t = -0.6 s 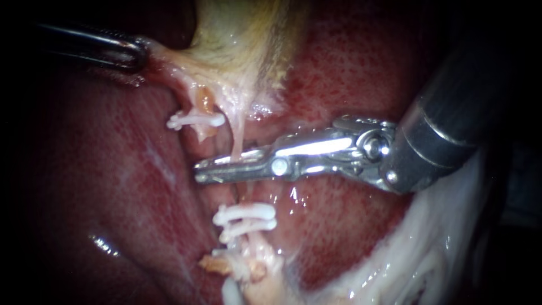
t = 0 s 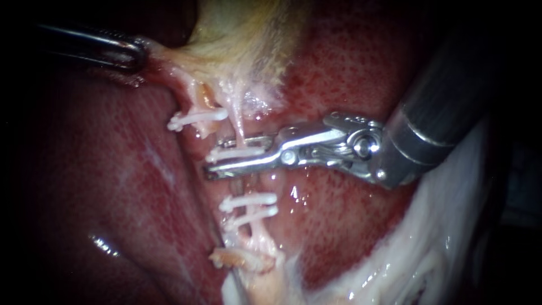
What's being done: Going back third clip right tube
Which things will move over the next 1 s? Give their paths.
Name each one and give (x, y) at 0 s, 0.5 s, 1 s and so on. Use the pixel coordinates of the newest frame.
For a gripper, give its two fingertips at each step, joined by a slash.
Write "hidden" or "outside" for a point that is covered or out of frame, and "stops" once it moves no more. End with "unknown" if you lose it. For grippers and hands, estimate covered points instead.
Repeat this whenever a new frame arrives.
right gripper: (218, 142)/(206, 173) (268, 133)/(265, 176) (326, 142)/(328, 198)

